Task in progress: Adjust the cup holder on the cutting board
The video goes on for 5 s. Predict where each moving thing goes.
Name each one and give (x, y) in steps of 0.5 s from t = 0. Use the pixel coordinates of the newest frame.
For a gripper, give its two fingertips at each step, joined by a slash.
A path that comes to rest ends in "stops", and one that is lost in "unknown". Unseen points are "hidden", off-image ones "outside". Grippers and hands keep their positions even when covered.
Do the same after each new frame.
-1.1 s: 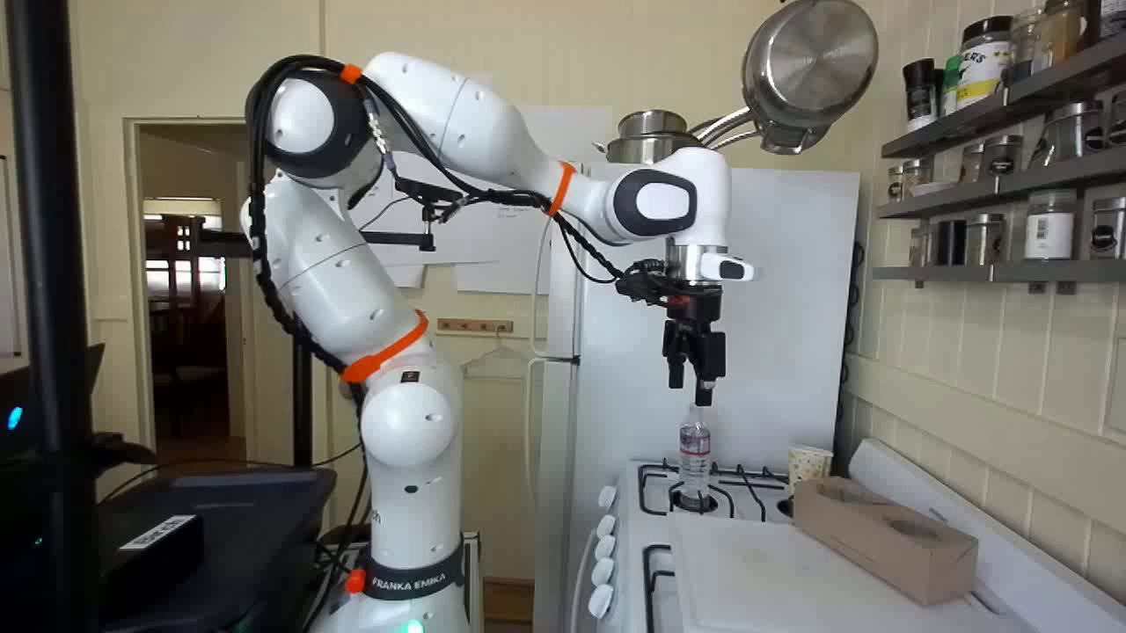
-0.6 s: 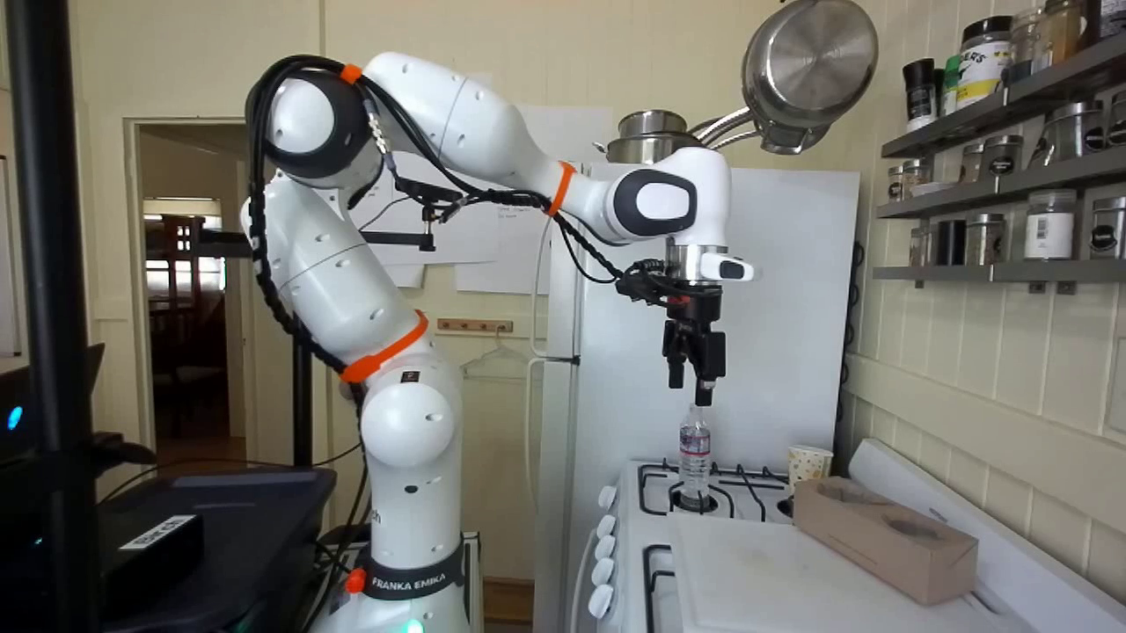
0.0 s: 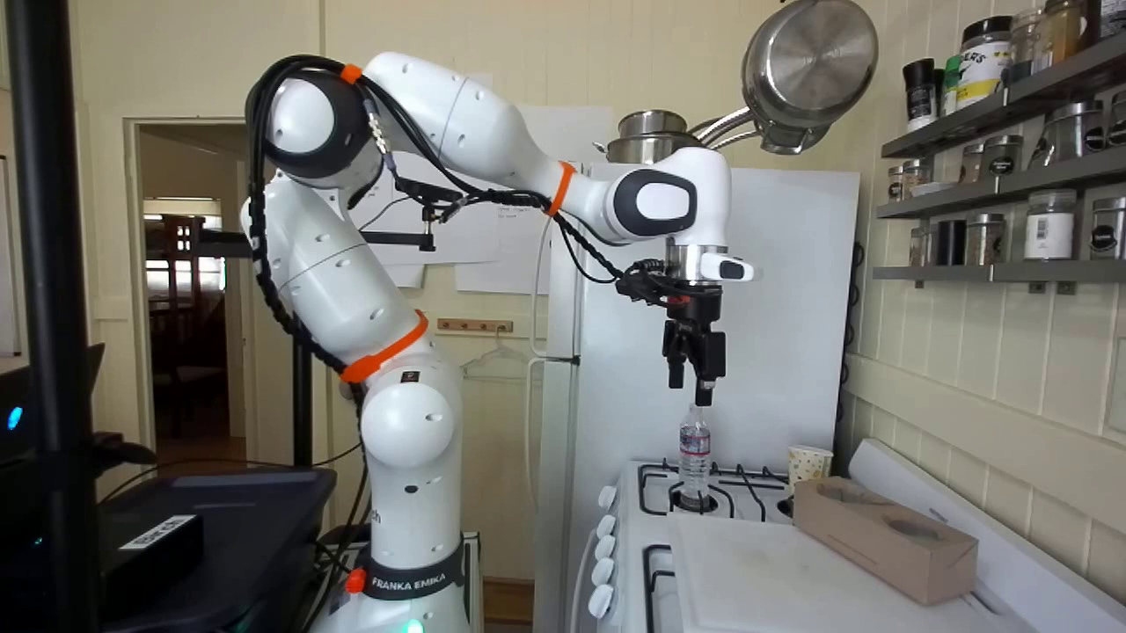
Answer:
gripper: (703, 406)/(677, 391) (703, 406)/(677, 391) (739, 393)/(705, 384) (794, 388)/(752, 382) (864, 401)/(819, 386) (888, 416)/(843, 399) (932, 499)/(876, 479) (910, 504)/(856, 485) (924, 524)/(864, 500) (906, 532)/(846, 508) (896, 513)/(839, 490)

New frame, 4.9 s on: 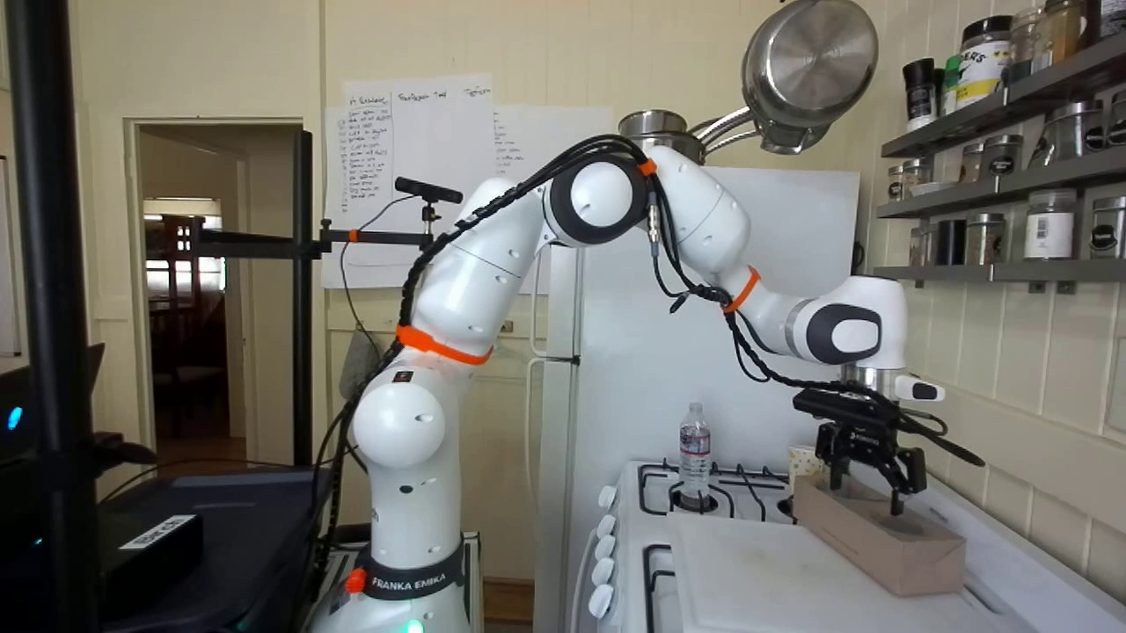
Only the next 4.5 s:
brown cardboard cup holder: (878, 533) (878, 533) (878, 533) (890, 534) (939, 532) (925, 551) (911, 558) (898, 563) stops
gripper: (896, 515)/(838, 492) (903, 513)/(848, 487) (897, 523)/(850, 497) (888, 525)/(868, 513) (914, 526)/(912, 524) (900, 535)/(899, 533) (887, 546)/(880, 529) (895, 567)/(877, 525) (903, 532)/(877, 500) (853, 508)/(819, 486)

